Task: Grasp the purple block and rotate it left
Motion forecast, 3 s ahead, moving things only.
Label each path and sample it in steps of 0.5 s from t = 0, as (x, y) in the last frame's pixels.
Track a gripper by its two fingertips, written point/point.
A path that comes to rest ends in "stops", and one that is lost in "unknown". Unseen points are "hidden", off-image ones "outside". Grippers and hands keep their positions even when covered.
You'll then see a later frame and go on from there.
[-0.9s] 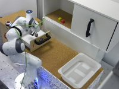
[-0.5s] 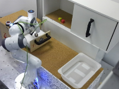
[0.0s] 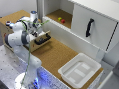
purple block: (36, 35) (36, 35) (36, 34) (37, 33) (37, 33) (37, 34) (37, 34)
gripper: (38, 34)/(34, 30) (38, 34)/(35, 32) (38, 32)/(36, 31) (38, 31)/(36, 30) (38, 31)/(36, 31) (38, 32)/(36, 33) (38, 30)/(35, 31)

